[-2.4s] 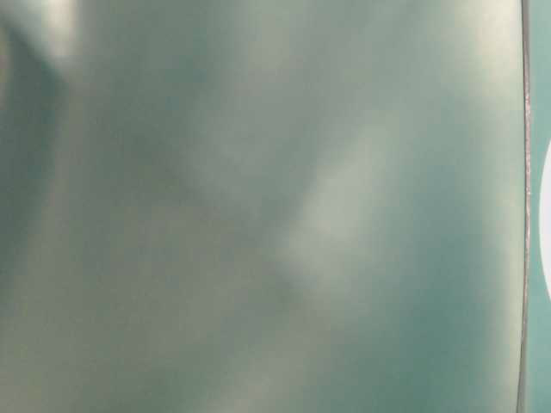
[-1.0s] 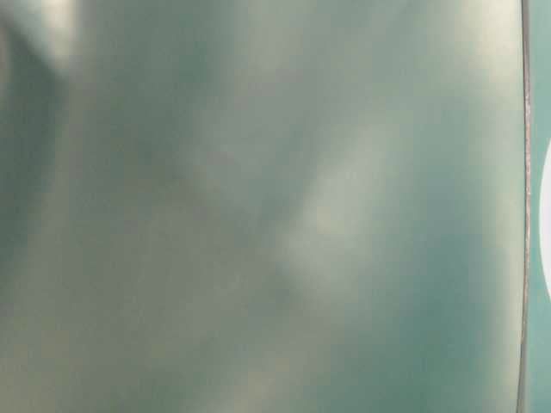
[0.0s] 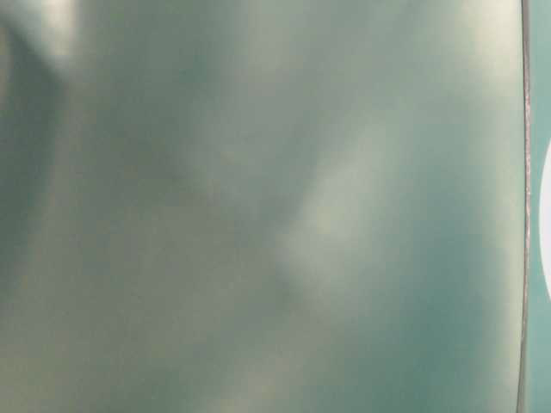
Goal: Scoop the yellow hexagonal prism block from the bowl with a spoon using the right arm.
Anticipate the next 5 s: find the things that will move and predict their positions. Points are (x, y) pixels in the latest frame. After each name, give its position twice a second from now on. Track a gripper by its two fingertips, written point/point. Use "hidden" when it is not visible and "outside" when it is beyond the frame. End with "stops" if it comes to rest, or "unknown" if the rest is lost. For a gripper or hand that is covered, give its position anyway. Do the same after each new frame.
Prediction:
red plastic spoon: hidden hidden hidden hidden hidden hidden (501, 72) (492, 108) (521, 115) (538, 109) (548, 99)
robot's right gripper: outside outside outside outside outside outside (464, 21)/(462, 43) (463, 88)/(464, 98) (500, 111)/(495, 118) (514, 102)/(507, 105) outside/(547, 95)

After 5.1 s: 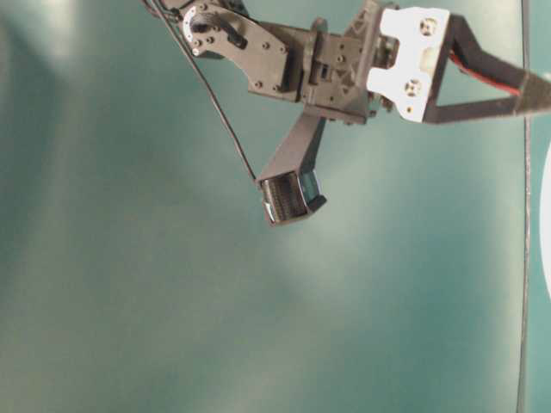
red plastic spoon: (549, 97) (549, 137) (549, 183) (549, 209) (549, 222) (547, 227) (536, 218) (524, 215) (504, 220) (483, 225) (441, 215)
robot's right gripper: outside/(549, 100) outside outside/(549, 197) (549, 224)/(536, 215) (537, 241)/(525, 230) (525, 236)/(514, 225) (504, 216)/(495, 207) (498, 212)/(489, 203) (507, 229)/(497, 218) (496, 239)/(487, 228) (414, 201)/(413, 194)

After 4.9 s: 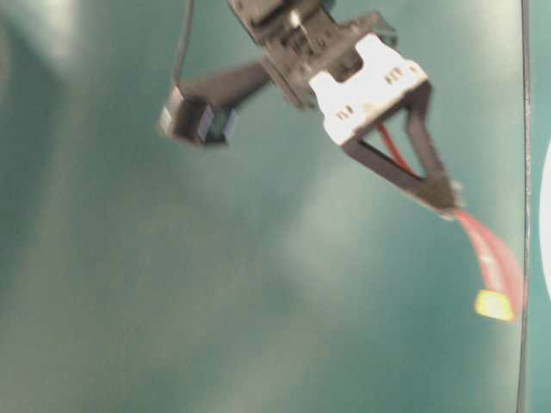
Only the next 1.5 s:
red plastic spoon: (467, 229) (375, 176) (366, 161) (356, 149)
yellow hexagonal prism block: (494, 305) (385, 240) (376, 226) (364, 213)
robot's right gripper: (445, 214)/(441, 206) (344, 142)/(349, 145) (341, 126)/(346, 131) (329, 114)/(335, 120)

